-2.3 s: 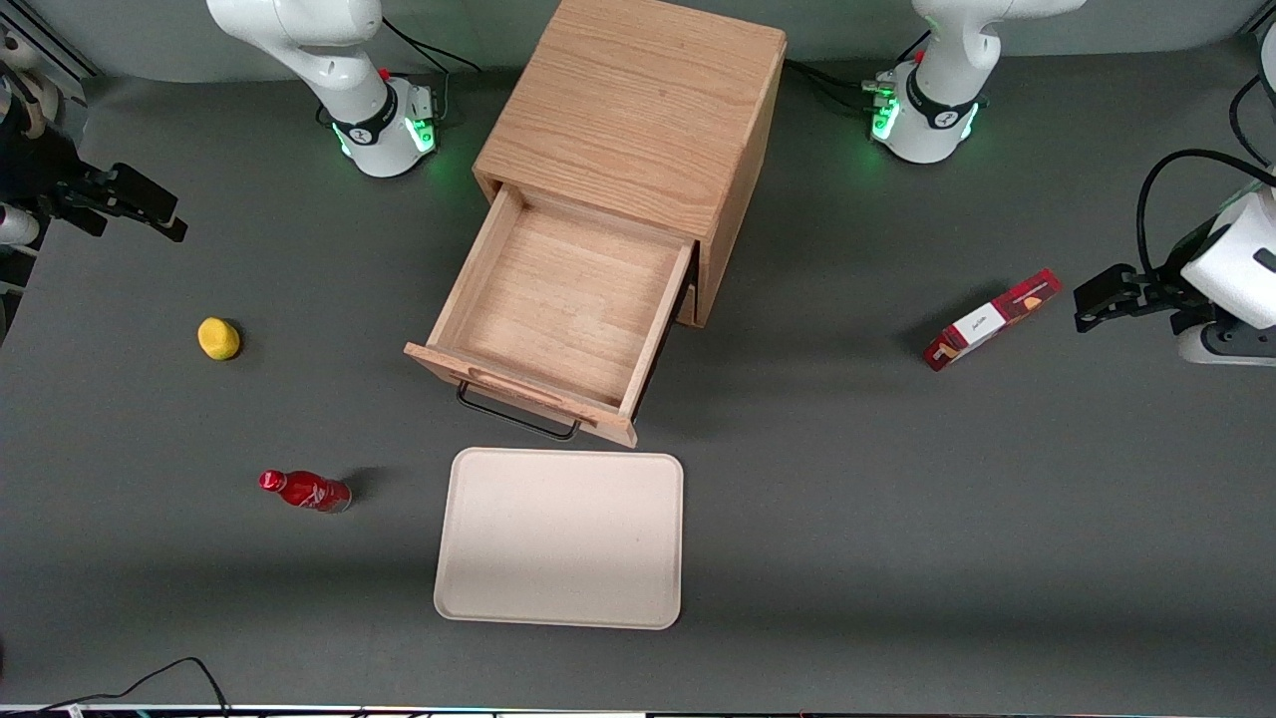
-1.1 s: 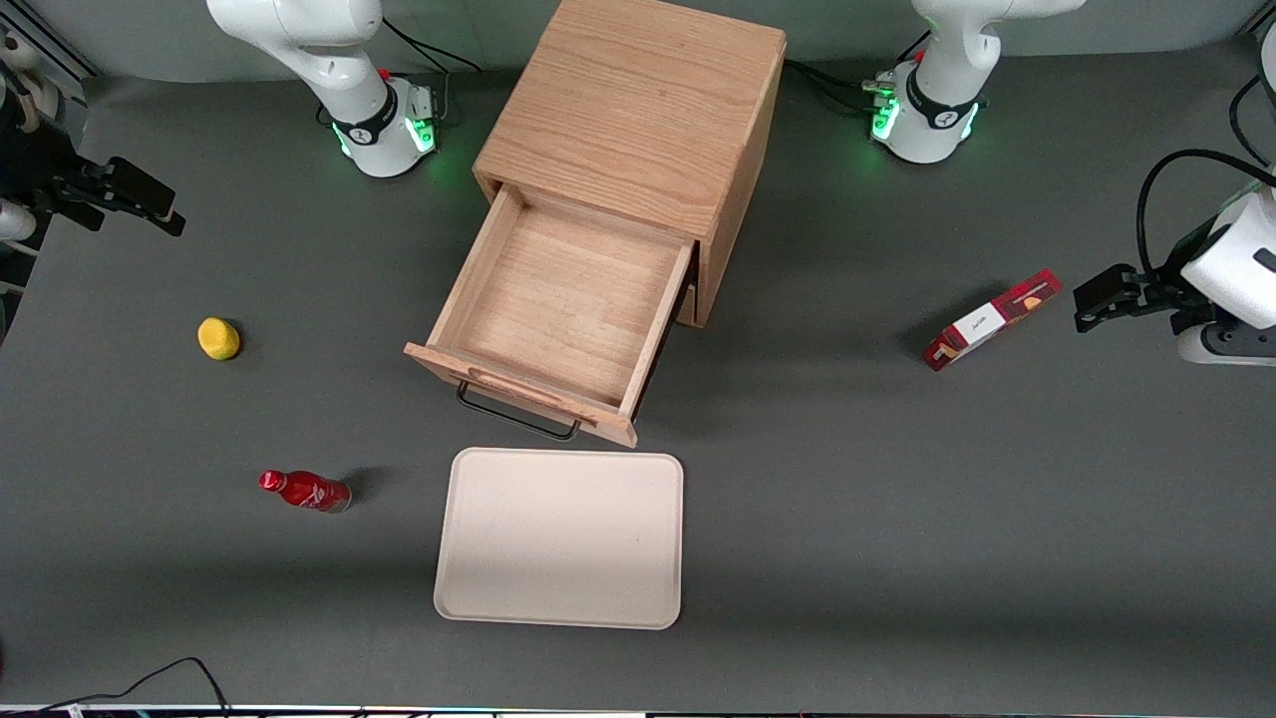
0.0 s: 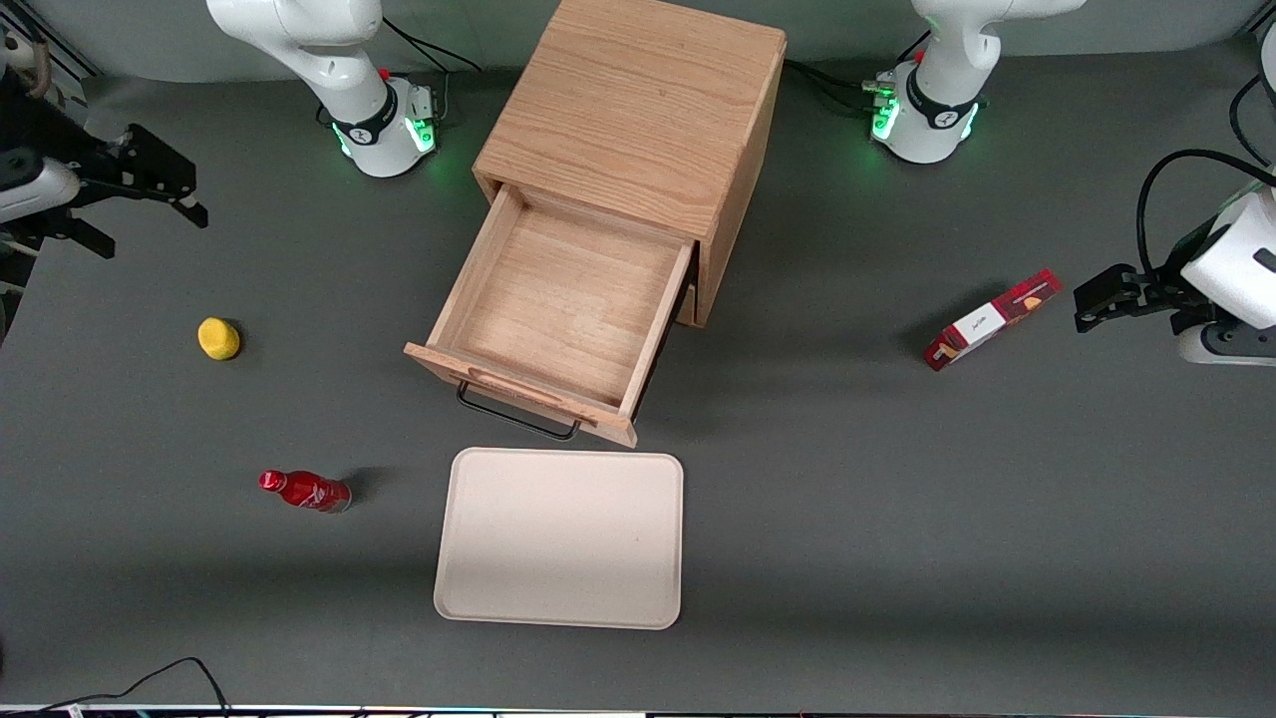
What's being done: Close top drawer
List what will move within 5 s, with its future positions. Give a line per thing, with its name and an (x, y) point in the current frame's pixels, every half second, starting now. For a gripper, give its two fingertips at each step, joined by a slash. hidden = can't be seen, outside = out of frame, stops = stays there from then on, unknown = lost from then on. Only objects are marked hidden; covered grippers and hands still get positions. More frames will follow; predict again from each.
gripper: (118, 252)/(203, 224) (193, 286)/(258, 218) (277, 348)/(310, 271) (320, 407)/(343, 333) (353, 424)/(380, 354) (409, 451)/(438, 386) (450, 458)/(477, 397) (466, 465)/(496, 405) (470, 464)/(500, 406) (484, 457)/(516, 402) (485, 458)/(517, 403)

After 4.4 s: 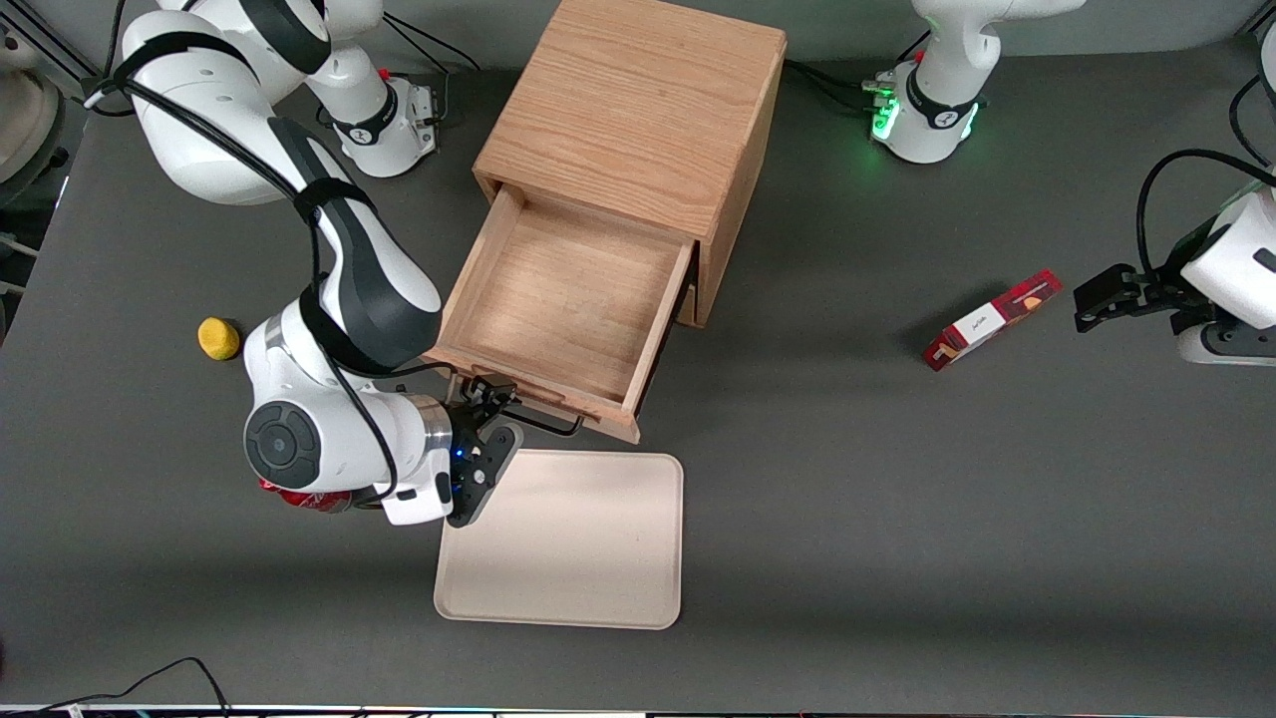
wooden top drawer: (560, 307) (559, 308) (558, 309) (556, 309) (556, 309) (556, 309) (558, 307) (564, 296) (568, 286) (574, 272) (581, 258)
gripper: (483, 458)/(515, 403) (485, 457)/(517, 403) (483, 465)/(515, 411) (480, 469)/(509, 414) (479, 470)/(507, 414) (480, 470)/(508, 414) (491, 464)/(520, 407) (504, 453)/(531, 396) (508, 441)/(534, 385) (519, 421)/(545, 364) (527, 402)/(552, 345)

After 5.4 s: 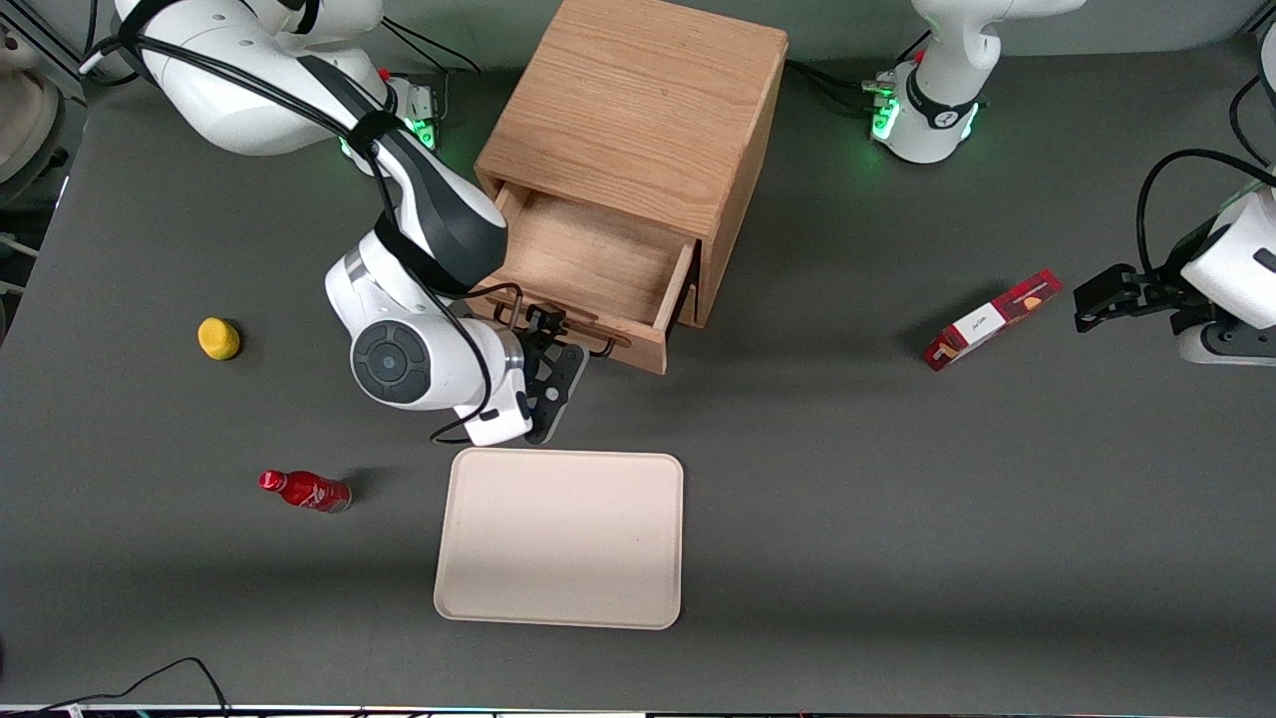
wooden top drawer: (586, 245) (592, 229) (604, 203) (610, 189) (616, 176) stops
gripper: (534, 389)/(560, 333) (544, 369)/(570, 313) (567, 341)/(593, 285) (575, 324)/(601, 268) (571, 307)/(597, 252) (568, 296)/(594, 242) (567, 295)/(594, 241) (564, 287)/(591, 230) (532, 265)/(563, 200) (384, 190)/(452, 146) (143, 180)/(224, 168)

